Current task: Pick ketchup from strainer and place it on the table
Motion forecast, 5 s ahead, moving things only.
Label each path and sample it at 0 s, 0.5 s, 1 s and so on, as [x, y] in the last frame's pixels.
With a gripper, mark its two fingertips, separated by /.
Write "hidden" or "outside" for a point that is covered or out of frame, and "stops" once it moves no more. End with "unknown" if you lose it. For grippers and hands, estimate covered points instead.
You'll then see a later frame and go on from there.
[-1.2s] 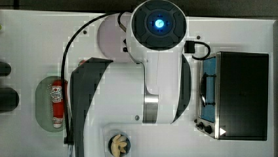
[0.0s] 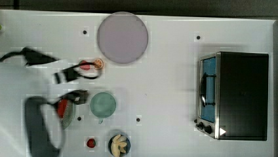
red ketchup bottle: [60, 102] [60, 102] [60, 102] [60, 102] [60, 102] [62, 102] [56, 100] [50, 99] [55, 96] [93, 85] [137, 73]
gripper: [79, 93]/[52, 82] [42, 113]/[16, 110] [43, 105]/[19, 106] [58, 102]/[37, 103] [64, 103]/[45, 103] [69, 104]/[53, 103] [65, 102]/[53, 102] [53, 104]/[39, 101] [55, 101]/[39, 99] [93, 79]/[77, 77] [153, 71]/[136, 68]

